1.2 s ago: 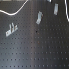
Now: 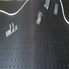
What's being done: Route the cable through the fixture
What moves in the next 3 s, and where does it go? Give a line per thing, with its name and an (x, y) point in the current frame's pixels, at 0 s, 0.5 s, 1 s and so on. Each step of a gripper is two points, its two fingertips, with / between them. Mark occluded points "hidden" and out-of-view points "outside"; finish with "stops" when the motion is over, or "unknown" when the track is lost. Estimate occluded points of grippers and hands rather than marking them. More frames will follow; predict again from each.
white cable: (60, 1) (58, 1) (55, 2) (54, 2) (54, 3) (55, 3) (55, 3)
robot gripper: outside outside (54, 1)/(55, 1) (52, 2)/(53, 1) (52, 2)/(54, 2) (53, 2)/(55, 2) (54, 2)/(55, 2)

